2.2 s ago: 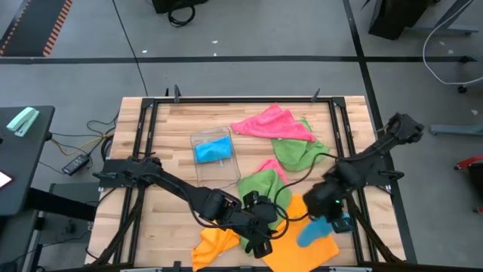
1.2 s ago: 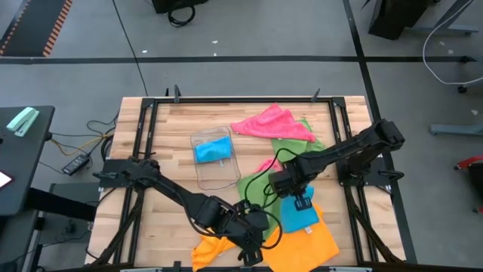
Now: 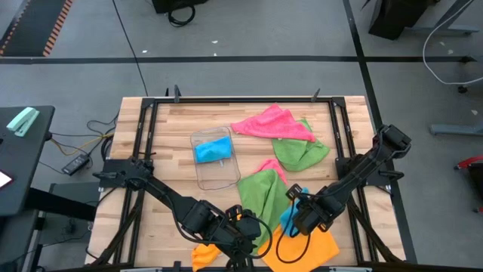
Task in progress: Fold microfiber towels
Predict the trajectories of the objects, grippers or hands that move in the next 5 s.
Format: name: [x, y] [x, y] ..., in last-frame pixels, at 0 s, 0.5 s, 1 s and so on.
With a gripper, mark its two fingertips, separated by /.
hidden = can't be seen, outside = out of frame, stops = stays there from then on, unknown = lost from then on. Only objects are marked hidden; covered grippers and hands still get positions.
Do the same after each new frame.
blue microfiber towel: [295, 217] [294, 220] [293, 224] [293, 227] [294, 227] [295, 226] [295, 225] [297, 223] [297, 223] [298, 224] [302, 229]
robot's left gripper: [255, 240]/[256, 247] [255, 240]/[256, 247] [254, 240]/[256, 247] [253, 241]/[255, 247] [253, 241]/[255, 247] [254, 240]/[255, 245] [256, 236]/[257, 241] [252, 245]/[253, 249] [249, 249]/[249, 252] stops
robot's right gripper: [301, 209]/[301, 209] [304, 221]/[304, 221] [303, 232]/[298, 227] [309, 236]/[300, 223] [301, 233]/[294, 222] [301, 227]/[294, 216] [298, 227]/[290, 217] [290, 227]/[282, 219] [291, 224]/[283, 217] [292, 222]/[284, 215] [305, 233]/[296, 228]

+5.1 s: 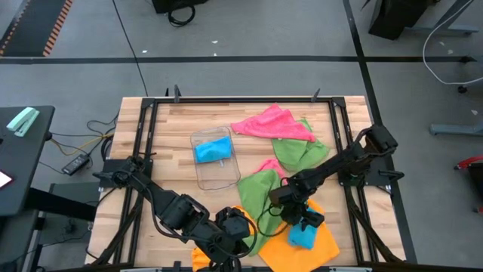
robot's right gripper: [303, 232]/[294, 227] [294, 230]/[286, 225] [299, 234]/[290, 228] [298, 235]/[285, 226] [306, 231]/[295, 225] [301, 226]/[295, 223] [314, 230]/[304, 225] [308, 231]/[300, 228] [309, 234]/[295, 226] [311, 233]/[301, 227] [305, 229]/[304, 228]

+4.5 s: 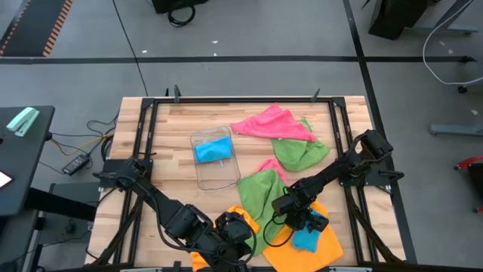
blue microfiber towel: [306, 233] [303, 230] [288, 228] [275, 219] [266, 210] [272, 203] [284, 207] [280, 205] stops
robot's left gripper: [251, 250]/[251, 252] [249, 253]/[250, 255] [249, 257]/[249, 258] [235, 224]/[236, 227] [230, 214]/[240, 228] [246, 208]/[256, 224] [266, 202]/[273, 220] [274, 206]/[280, 224] [272, 194]/[281, 211] [273, 192]/[283, 208] [275, 194]/[281, 204]
robot's right gripper: [311, 233]/[301, 227] [305, 229]/[304, 228] [293, 229]/[291, 228] [271, 218]/[270, 216] [268, 209]/[267, 207] [278, 201]/[277, 200] [296, 211]/[294, 209] [285, 198]/[284, 196] [286, 200]/[285, 198] [282, 205]/[281, 203] [283, 207]/[283, 205]

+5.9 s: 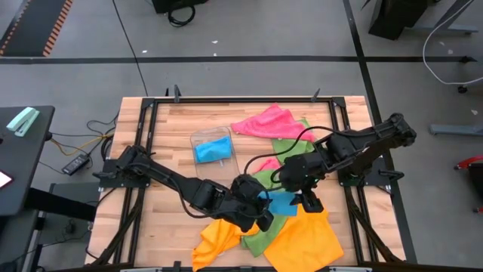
blue microfiber towel: [278, 203] [257, 183] [243, 166] [248, 163] [237, 159] [224, 165] [223, 168] [222, 169] [220, 170] stops
robot's left gripper: [271, 198]/[272, 199] [246, 183]/[247, 184] [238, 165]/[238, 166] [250, 165]/[250, 166] [232, 159]/[233, 160] [220, 167]/[221, 167] [220, 168]/[220, 168] [217, 167]/[218, 167] [218, 170]/[219, 171] [217, 173]/[221, 174] [215, 167]/[223, 168]
robot's right gripper: [291, 205]/[287, 194] [302, 192]/[298, 180] [300, 190]/[298, 178] [299, 191]/[297, 179] stops

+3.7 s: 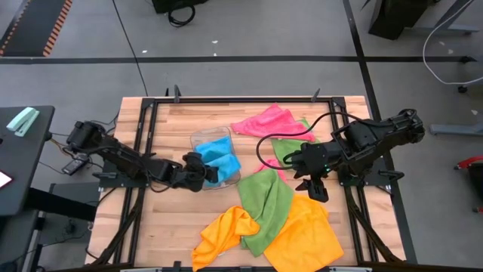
robot's left gripper: [218, 169]/[219, 169] [219, 174]/[220, 174] [216, 172]/[222, 172] [214, 165]/[223, 165] [212, 163]/[222, 165] [214, 159]/[224, 163] [220, 169]/[228, 173] [213, 172]/[219, 177] [224, 163]/[229, 169] [227, 173]/[232, 179] [230, 169]/[235, 175]

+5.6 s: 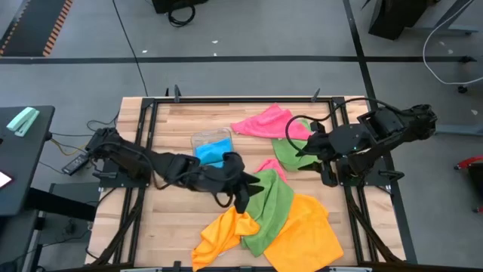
robot's left gripper: [260, 181]/[264, 189] [265, 166]/[269, 174] [259, 138]/[266, 147] [244, 119]/[249, 129] [224, 126]/[229, 135] [221, 128]/[226, 137] [214, 105]/[220, 113] stops
robot's right gripper: [298, 170]/[296, 157] [295, 160]/[295, 148] [288, 132]/[293, 121] [283, 128]/[290, 119] [279, 120]/[286, 111] [274, 107]/[279, 99] [268, 102]/[271, 95] [265, 113]/[267, 107] [282, 100]/[286, 97] [286, 117]/[291, 115] [287, 115]/[291, 112]

